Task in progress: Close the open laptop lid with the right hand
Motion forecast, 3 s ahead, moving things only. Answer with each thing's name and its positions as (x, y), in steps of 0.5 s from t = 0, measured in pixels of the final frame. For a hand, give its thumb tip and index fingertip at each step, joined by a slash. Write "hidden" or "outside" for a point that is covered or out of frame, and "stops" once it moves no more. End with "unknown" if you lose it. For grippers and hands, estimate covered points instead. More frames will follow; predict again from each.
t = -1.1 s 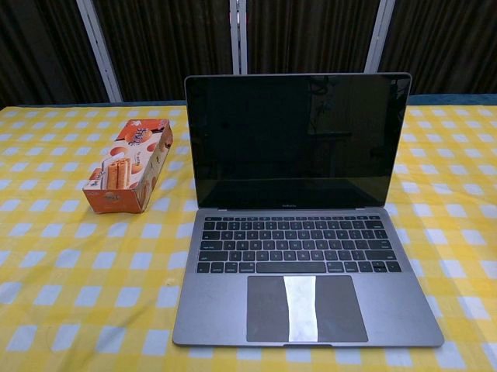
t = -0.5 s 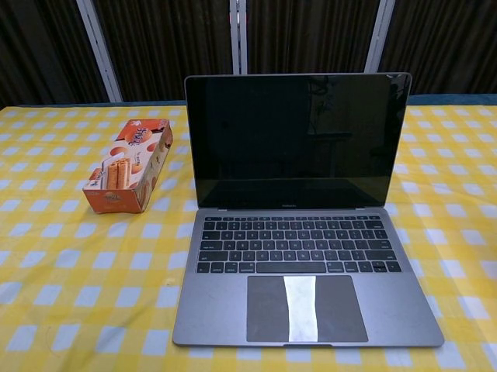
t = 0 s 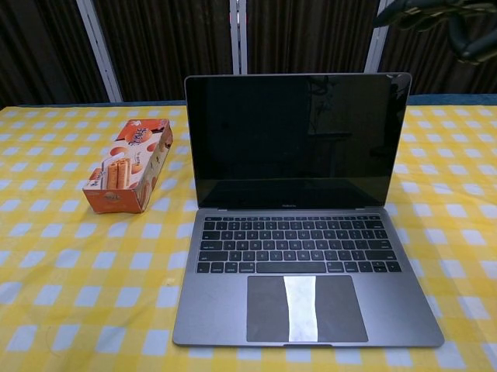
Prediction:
gray laptop: (301, 212) (301, 212) (302, 214) (304, 227) (308, 270) (307, 282) (306, 283)
right robot hand: (455, 16)/(374, 25) (368, 29)/(313, 41) (352, 55)/(308, 76) (364, 71)/(314, 105) (388, 146)/(329, 187) (393, 220)/(339, 258) (399, 251)/(349, 282)

